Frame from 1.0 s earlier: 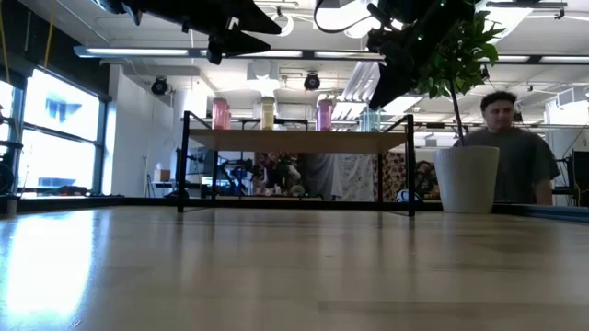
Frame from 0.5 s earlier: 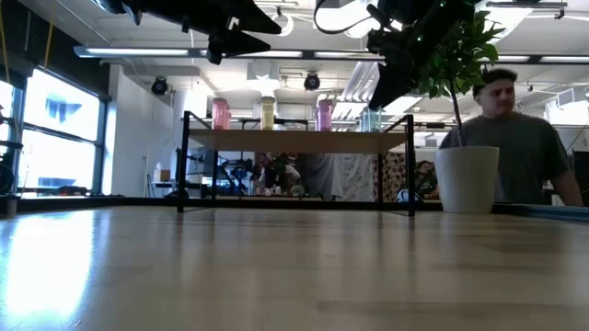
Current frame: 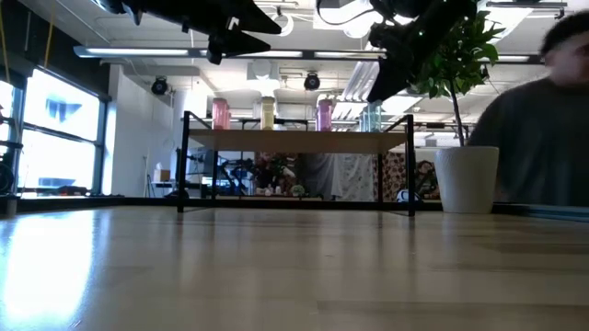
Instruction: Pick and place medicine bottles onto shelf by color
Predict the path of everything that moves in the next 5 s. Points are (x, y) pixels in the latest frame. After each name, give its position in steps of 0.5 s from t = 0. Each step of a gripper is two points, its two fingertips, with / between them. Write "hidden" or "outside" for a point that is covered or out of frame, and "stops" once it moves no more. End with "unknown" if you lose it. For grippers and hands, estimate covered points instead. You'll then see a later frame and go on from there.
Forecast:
robot's left gripper: (271, 48)/(281, 33) (268, 26)/(274, 7) (226, 14)/outside (178, 50)/(166, 26) (157, 67)/(138, 43) (156, 85)/(137, 64) (156, 86)/(137, 64) (158, 104)/(165, 84) stops
robot's right gripper: (368, 103)/(371, 105) (355, 66)/(359, 73) (333, 20)/(338, 31) outside outside outside outside outside outside (448, 11)/(437, 28) (456, 44)/(449, 56)

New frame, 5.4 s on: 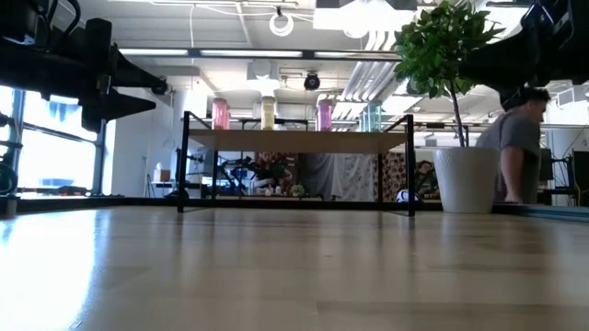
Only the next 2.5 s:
robot's right gripper: (463, 58)/(457, 70) (462, 79)/(457, 91) stops

